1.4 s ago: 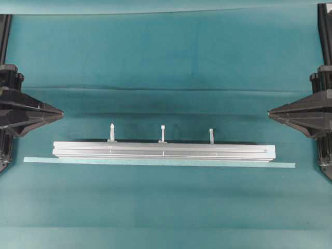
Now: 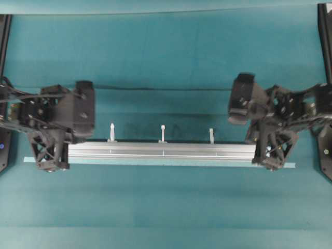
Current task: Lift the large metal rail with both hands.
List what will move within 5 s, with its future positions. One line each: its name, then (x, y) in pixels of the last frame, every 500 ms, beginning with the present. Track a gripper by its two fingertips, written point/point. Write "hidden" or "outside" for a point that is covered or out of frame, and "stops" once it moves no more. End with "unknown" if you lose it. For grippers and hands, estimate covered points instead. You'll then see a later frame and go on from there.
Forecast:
large metal rail: (164, 151) (164, 151) (164, 151) (164, 151) (164, 151) (164, 151) (164, 151) (164, 151) (165, 150) (166, 143) (167, 135)
left gripper: (72, 122)/(71, 156) (77, 126)/(76, 158) (82, 129)/(82, 160) (89, 131)/(88, 160) (96, 134)/(95, 161) (99, 138)/(98, 161) (100, 142)/(99, 158) (101, 144)/(100, 157) (101, 142)/(101, 156) (97, 135)/(96, 150) (91, 126)/(91, 142)
right gripper: (248, 115)/(246, 142) (245, 124)/(243, 152) (241, 132)/(240, 162) (238, 137)/(237, 167) (235, 140)/(234, 168) (233, 143)/(232, 166) (232, 145)/(231, 163) (231, 146)/(230, 160) (232, 145)/(232, 159) (238, 138)/(238, 153) (247, 128)/(247, 145)

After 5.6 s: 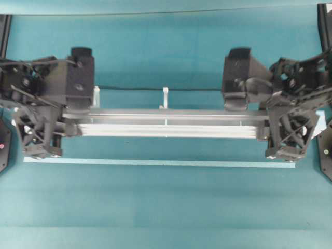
large metal rail: (167, 123) (169, 111) (170, 101) (173, 100) (175, 102) (172, 116) (169, 129) (167, 134) (165, 139) (162, 146) (163, 150)
left gripper: (82, 114)/(81, 132) (75, 100)/(74, 121) (72, 89)/(71, 112) (75, 86)/(74, 111) (79, 89)/(78, 112) (89, 105)/(88, 124) (98, 120)/(97, 136) (102, 126)/(101, 141) (105, 132)/(105, 146) (104, 139)/(103, 152) (106, 142)/(105, 156)
right gripper: (257, 115)/(257, 134) (269, 105)/(268, 126) (275, 92)/(273, 117) (274, 93)/(272, 117) (272, 96)/(270, 120) (257, 110)/(256, 130) (242, 123)/(241, 140) (235, 129)/(234, 144) (228, 134)/(227, 149) (224, 141)/(223, 155) (224, 144)/(223, 159)

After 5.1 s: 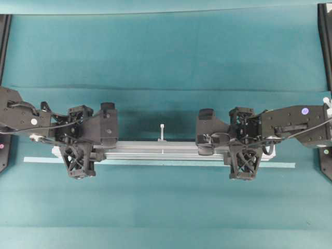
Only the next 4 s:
left gripper: (106, 143)/(106, 157) (107, 143)/(107, 158) (107, 143)/(107, 158) (107, 143)/(107, 158) (105, 142)/(106, 158) (98, 136)/(100, 160) (94, 125)/(95, 155) (85, 110)/(84, 142) (77, 93)/(74, 128)
right gripper: (224, 145)/(224, 159) (225, 146)/(225, 161) (225, 146)/(225, 161) (225, 146)/(225, 161) (225, 144)/(225, 163) (226, 137)/(225, 166) (228, 124)/(225, 153) (236, 101)/(232, 130) (250, 85)/(247, 116)

